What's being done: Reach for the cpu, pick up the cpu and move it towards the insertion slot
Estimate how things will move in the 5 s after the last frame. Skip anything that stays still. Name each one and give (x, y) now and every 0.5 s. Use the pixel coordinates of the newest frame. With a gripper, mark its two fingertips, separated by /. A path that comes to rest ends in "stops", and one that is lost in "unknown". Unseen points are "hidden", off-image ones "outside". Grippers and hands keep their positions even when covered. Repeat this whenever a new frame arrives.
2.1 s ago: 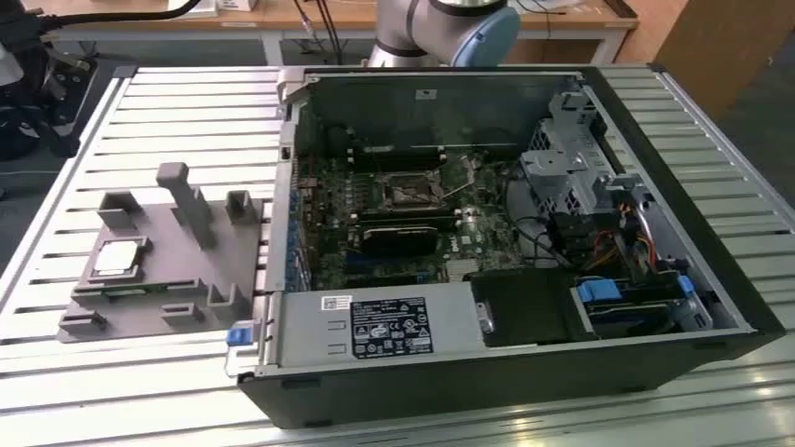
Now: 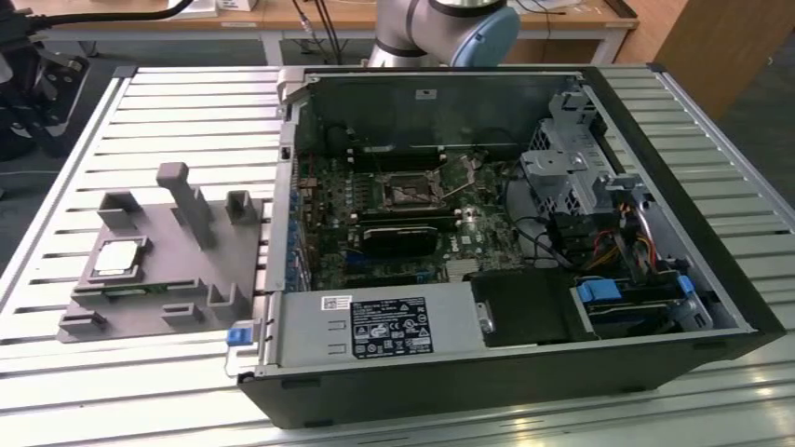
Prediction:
gripper: (64, 152)/(63, 152) (62, 152)/(62, 152) (59, 152)/(59, 152) (58, 153)/(57, 153) (55, 153)/(54, 153) (52, 153)/(52, 153) (48, 155)/(47, 155) (44, 158)/(44, 158) (44, 169)/(43, 169) (52, 177)/(44, 177) (67, 184)/(38, 186)

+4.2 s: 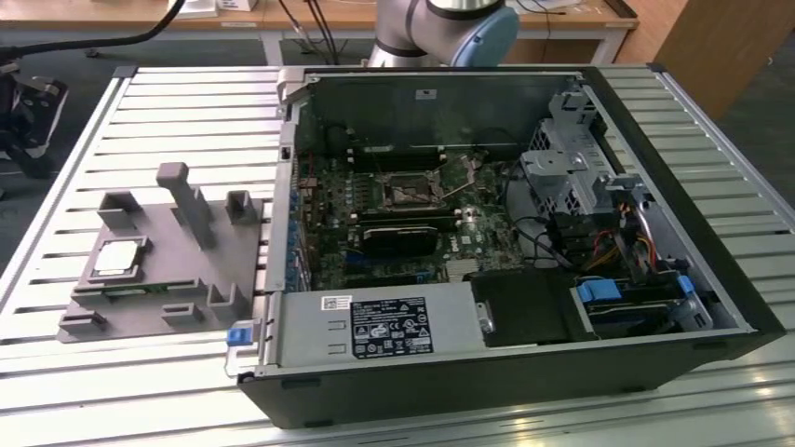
gripper: (46, 172)/(45, 172) (59, 180)/(41, 181) (73, 186)/(35, 188) (84, 188)/(28, 191) (94, 190)/(22, 194) (100, 193)/(19, 198) (102, 195)/(21, 200) (103, 196)/(23, 201) (105, 195)/(26, 200) stops

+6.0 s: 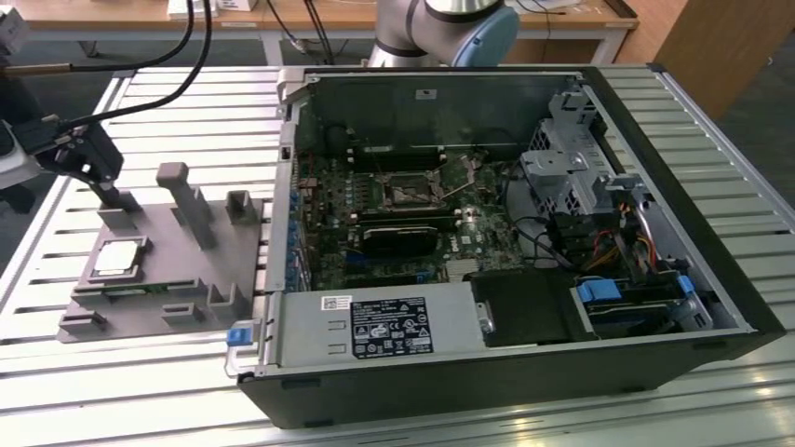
gripper: (111, 202)/(34, 207) (112, 204)/(36, 208) (114, 206)/(38, 210) (116, 209)/(41, 214) (119, 213)/(45, 218) (122, 217)/(49, 222) (125, 222)/(53, 226) (127, 226)/(56, 230) (129, 229)/(60, 234) (132, 234)/(63, 238) (134, 238)/(67, 242)

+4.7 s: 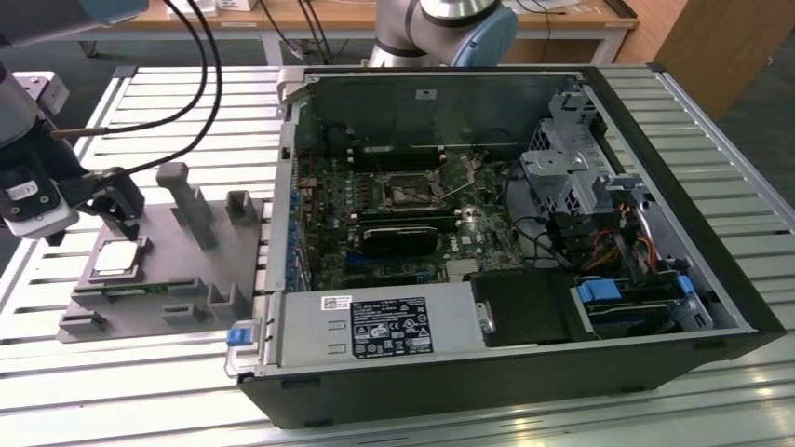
gripper: (133, 235)/(65, 239) (135, 239)/(68, 244) (138, 243)/(72, 248) (137, 248)/(78, 252) (139, 248)/(81, 252) (141, 250)/(84, 254) (143, 252)/(86, 257) (145, 255)/(89, 259) (143, 256)/(94, 260) stops

